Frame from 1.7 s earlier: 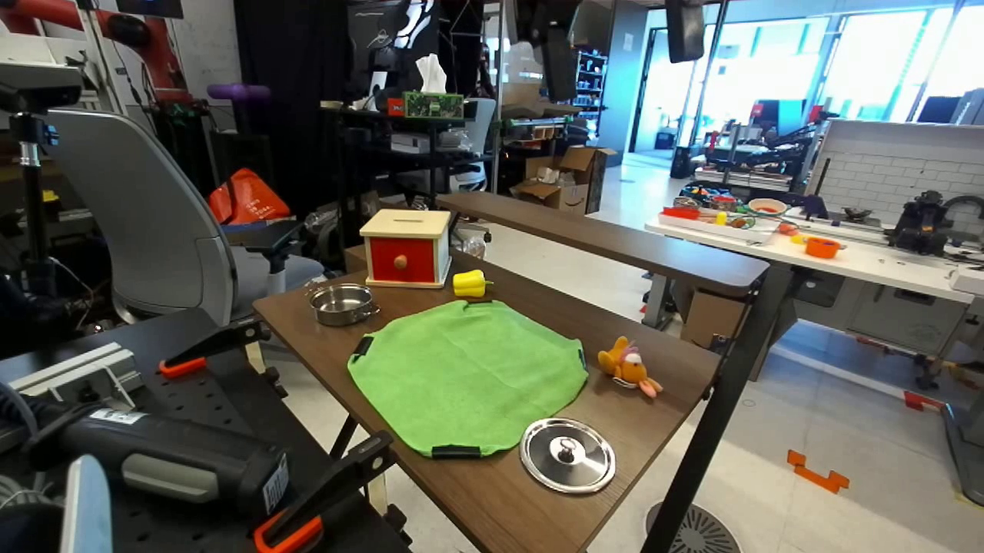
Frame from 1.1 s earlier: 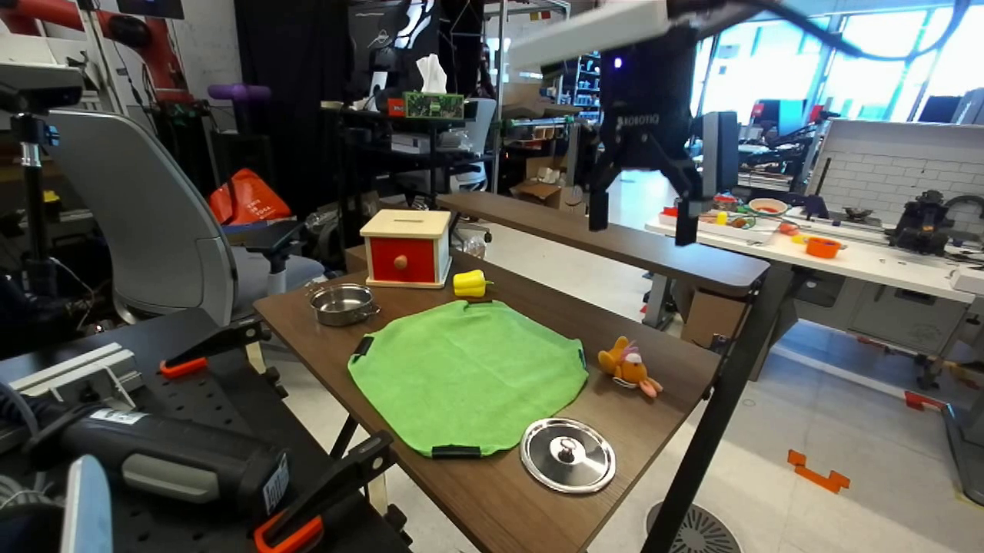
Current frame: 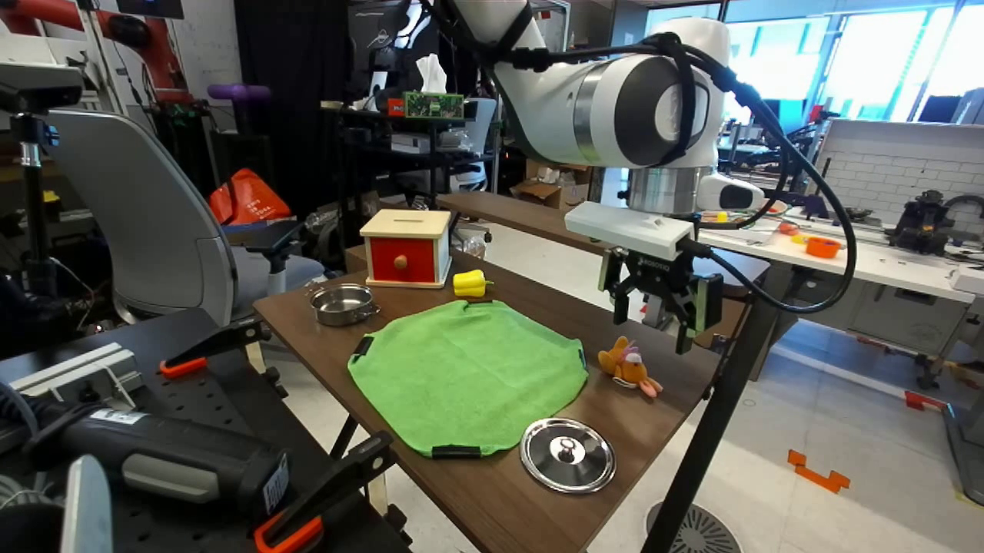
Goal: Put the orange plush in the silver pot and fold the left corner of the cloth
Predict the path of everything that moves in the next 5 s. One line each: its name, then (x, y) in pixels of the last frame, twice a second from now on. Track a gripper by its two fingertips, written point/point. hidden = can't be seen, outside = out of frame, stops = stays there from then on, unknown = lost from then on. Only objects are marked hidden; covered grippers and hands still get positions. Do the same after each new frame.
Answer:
orange plush toy: (627, 366) (627, 366) (626, 367) (635, 352) (599, 329) (539, 302) (497, 293) (460, 289) (423, 284) (427, 288) (432, 307)
gripper: (682, 352)/(624, 326) (663, 369)/(609, 343) (645, 380)/(622, 368) (645, 368)/(636, 363) (631, 322)/(621, 319) (557, 301)/(548, 300) (491, 298)/(483, 299) (438, 296)/(429, 297) (435, 286)/(427, 287) (440, 284)/(429, 284) (454, 290)/(415, 290)

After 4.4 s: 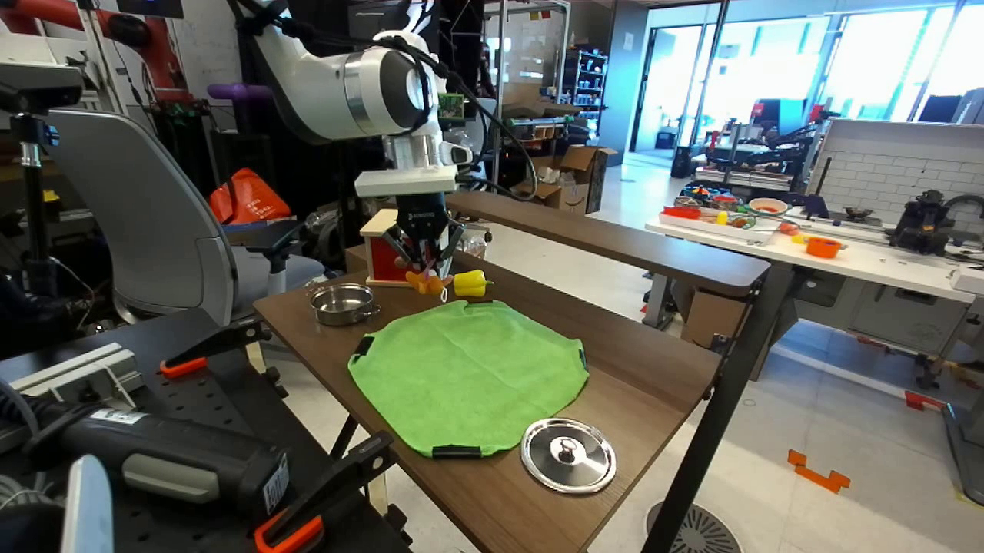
orange plush toy: (426, 283) (432, 307) stops
gripper: (438, 283)/(430, 283) (452, 290)/(418, 291) (461, 287)/(409, 287) (461, 287)/(409, 287) (461, 287)/(409, 287) (454, 281)/(404, 283) (454, 285)/(404, 286) (447, 304)/(413, 305) (431, 298)/(427, 298) (426, 260)/(416, 262) (436, 264)/(400, 273)

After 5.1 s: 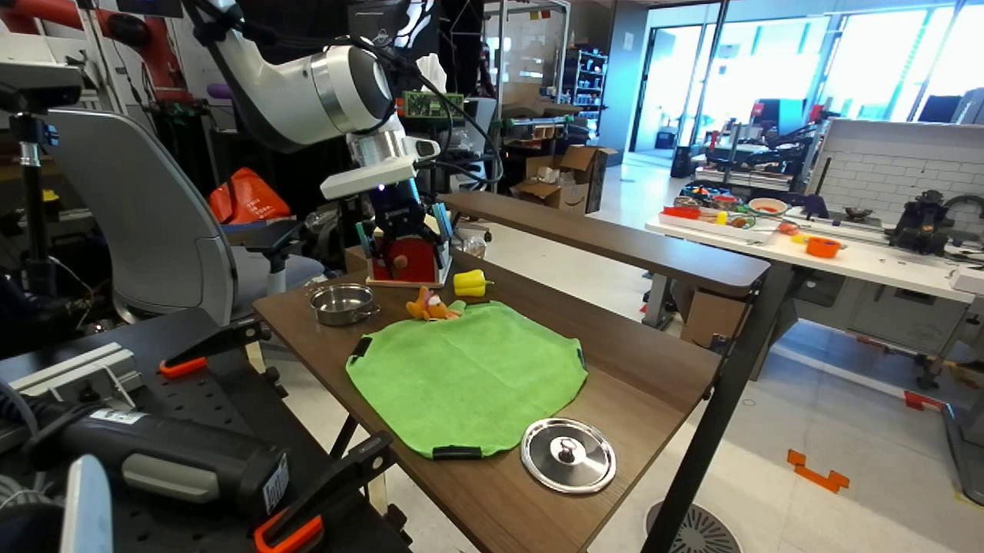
orange plush toy: (430, 307) (431, 307) (437, 307) (432, 300) (426, 293) (404, 270) (369, 269) (355, 281) (355, 290) (355, 299) (355, 301)
gripper: (441, 268)/(399, 278) (460, 290)/(420, 297) (461, 301)/(430, 307) (453, 303)/(439, 306) (444, 301)/(439, 302) (419, 265)/(415, 266) (378, 263)/(374, 264) (356, 277)/(351, 279) (356, 287)/(351, 288) (376, 288)/(350, 294) (387, 262)/(336, 277)

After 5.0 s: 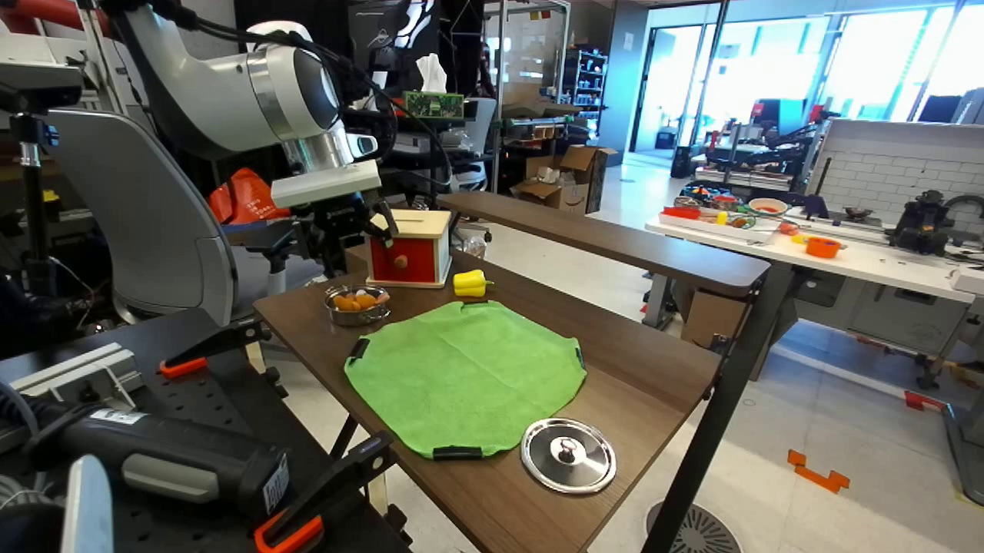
green cloth: (464, 376) (464, 376) (464, 376) (464, 376) (465, 376) (467, 376) (469, 376) (474, 377) (479, 377) (484, 378) (491, 381)
gripper: (387, 262)/(336, 277) (389, 245)/(334, 259) (393, 299)/(330, 311) (412, 326)/(348, 337) (402, 337)/(340, 348) (387, 343)/(341, 351) (385, 347)/(374, 349) (385, 347)/(379, 348) (402, 322)/(396, 322) (460, 305)/(453, 306) (501, 328)/(494, 329)

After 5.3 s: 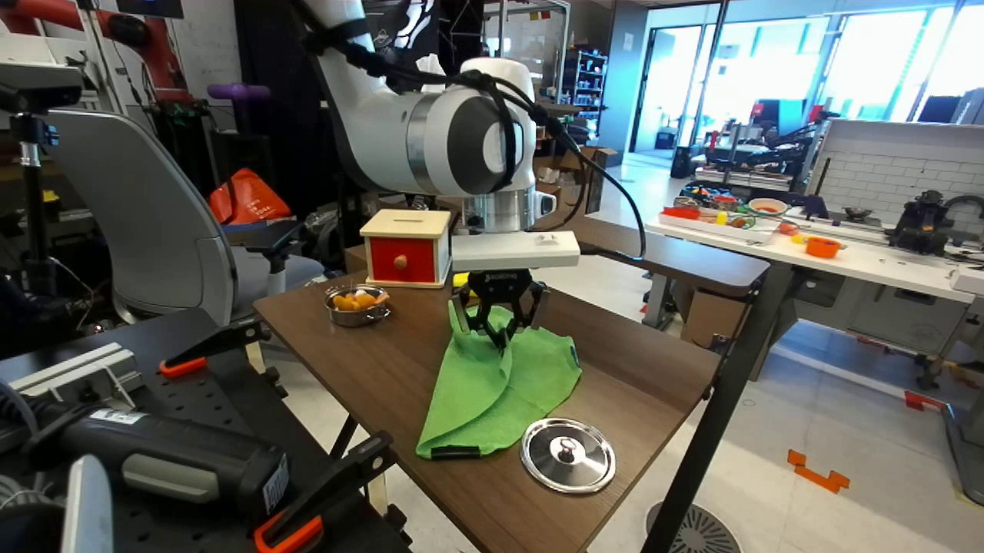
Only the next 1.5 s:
gripper: (506, 349)/(499, 350) (524, 352)/(503, 353) (524, 318)/(473, 324) (498, 271)/(441, 280)

